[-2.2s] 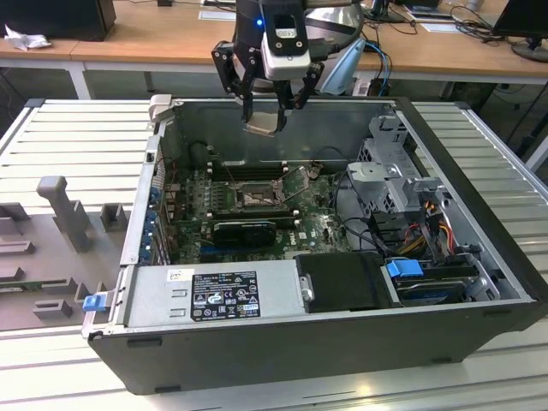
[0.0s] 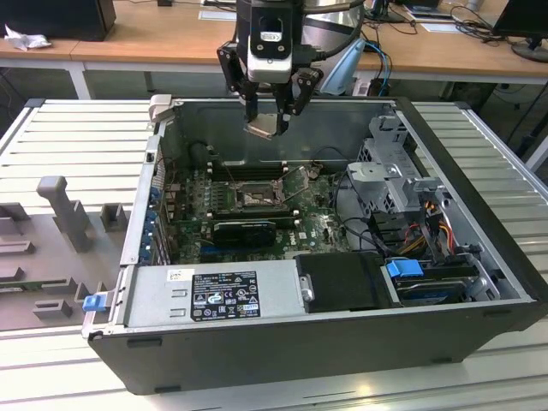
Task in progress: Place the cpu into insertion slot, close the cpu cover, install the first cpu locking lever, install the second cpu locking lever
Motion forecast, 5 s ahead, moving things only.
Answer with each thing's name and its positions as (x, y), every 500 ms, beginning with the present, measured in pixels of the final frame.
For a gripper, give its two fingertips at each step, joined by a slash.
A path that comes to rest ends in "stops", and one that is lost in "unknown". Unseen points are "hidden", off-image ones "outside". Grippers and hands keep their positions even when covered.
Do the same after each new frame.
silver square CPU: (265, 126) (266, 126) (267, 127) (267, 128) (268, 131) (268, 133) (269, 134) (270, 136) (271, 138) (271, 141) (271, 144)
gripper: (280, 133)/(254, 123) (280, 135)/(256, 123) (280, 136)/(258, 123) (280, 139)/(260, 124) (280, 142)/(261, 126) (279, 145)/(261, 129) (278, 146)/(264, 130) (278, 148)/(266, 131) (277, 150)/(268, 132) (276, 152)/(269, 134) (275, 157)/(269, 138)

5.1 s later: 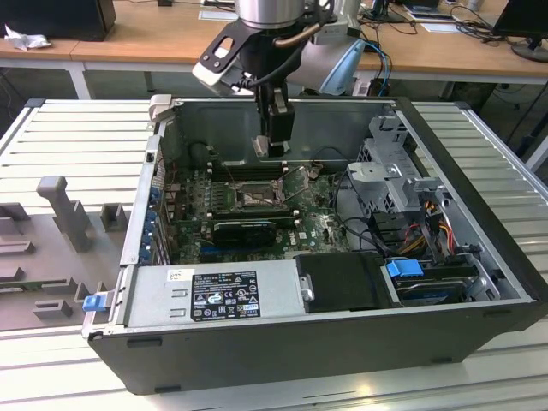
silver square CPU: (271, 145) (271, 148) (271, 153) (270, 159) (269, 165) (269, 170) (268, 176) (267, 180) (265, 183) (263, 186) (261, 189)
gripper: (275, 157)/(269, 138) (274, 160)/(270, 142) (274, 166)/(269, 148) (273, 172)/(269, 153) (273, 176)/(269, 158) (272, 183)/(268, 165) (271, 188)/(268, 169) (270, 191)/(267, 173) (268, 194)/(265, 176) (264, 196)/(261, 179) (260, 199)/(258, 181)

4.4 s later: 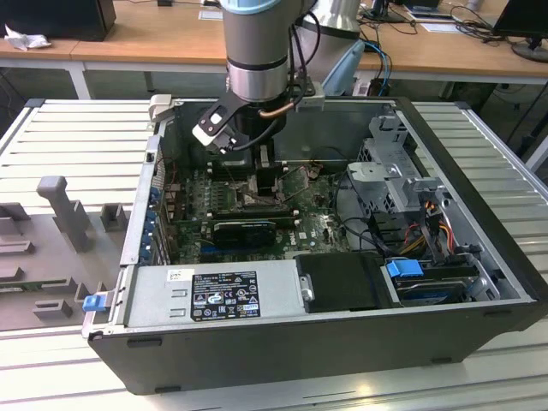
silver square CPU: (264, 186) (262, 188) (260, 191) (258, 194) stops
gripper: (265, 196)/(262, 178) (261, 198)/(258, 181) (260, 201)/(258, 183) (259, 204)/(257, 187) (259, 206)/(257, 189) (259, 207)/(257, 187) (259, 206)/(256, 184) (259, 205)/(256, 183) (259, 204)/(257, 182) (259, 202)/(257, 183) (258, 195)/(258, 193)

